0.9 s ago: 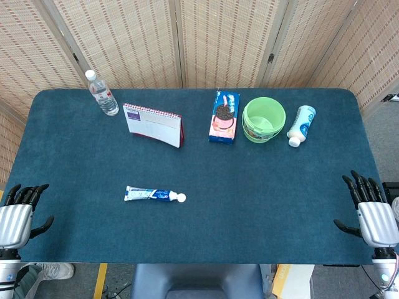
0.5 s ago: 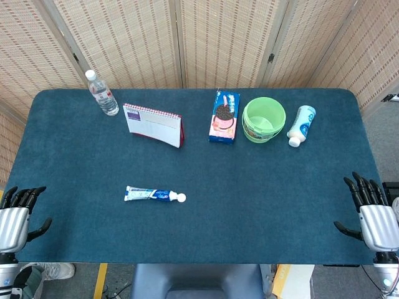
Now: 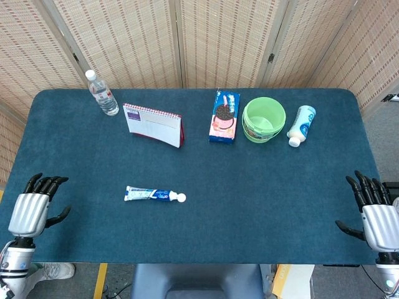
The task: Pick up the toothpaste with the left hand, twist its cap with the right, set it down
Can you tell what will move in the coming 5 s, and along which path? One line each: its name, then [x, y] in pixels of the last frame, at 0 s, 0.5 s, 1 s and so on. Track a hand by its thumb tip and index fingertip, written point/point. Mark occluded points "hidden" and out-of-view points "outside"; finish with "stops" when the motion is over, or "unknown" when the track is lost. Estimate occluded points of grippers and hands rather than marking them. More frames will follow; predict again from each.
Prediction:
blue and white toothpaste tube: [154, 195] [154, 195] [154, 195] [154, 195] [154, 195] [153, 190] [154, 183] [168, 188] [179, 193] [182, 195] [179, 197]
left robot hand: [70, 207]/[68, 179] [111, 197]/[115, 170] [137, 196]/[146, 173] [147, 202]/[155, 181] [152, 199]/[156, 187] [150, 196]/[153, 183] [150, 190]/[153, 178] [162, 194]/[166, 181] [173, 198]/[177, 185] [177, 200]/[181, 187] [175, 201]/[179, 188]
right robot hand: [336, 221]/[346, 176] [335, 220]/[344, 175] [335, 219]/[345, 173] [337, 218]/[347, 173] [340, 219]/[350, 174] [339, 218]/[350, 173] [325, 213]/[331, 168] [278, 202]/[271, 159] [242, 199]/[228, 159] [222, 198]/[203, 160] [213, 195]/[193, 158]

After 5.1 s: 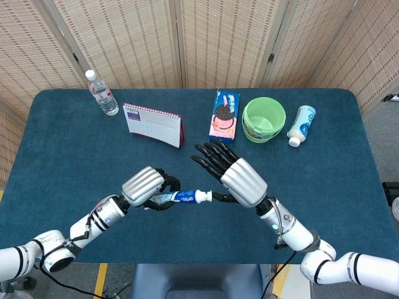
blue and white toothpaste tube: [178, 197] [170, 191] [171, 189] [175, 188] [180, 188] [182, 188] [181, 188] [179, 188] [178, 189] [170, 192] [165, 194]
left robot hand: [175, 202]/[179, 189] [167, 197]/[170, 184] [169, 195]/[171, 182] [172, 194]/[175, 181] [177, 194]/[180, 181] [180, 194]/[183, 181] [180, 193]/[183, 180] [180, 192]/[183, 180] [177, 193]/[179, 181] [169, 197]/[172, 185] [164, 198]/[168, 187]
right robot hand: [211, 194]/[191, 157] [218, 197]/[201, 155] [210, 206]/[197, 159] [200, 206]/[186, 160] [191, 205]/[177, 158] [185, 207]/[172, 160] [184, 208]/[170, 161] [185, 208]/[169, 160] [191, 206]/[173, 157] [211, 201]/[197, 150] [240, 193]/[233, 142]

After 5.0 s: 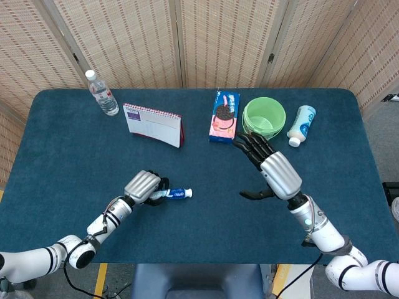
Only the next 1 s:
left robot hand: [164, 198]/[168, 187] [147, 188]/[155, 155] [86, 184]/[85, 157]
right robot hand: [240, 193]/[233, 142] [266, 188]/[265, 140] [310, 198]/[312, 152]

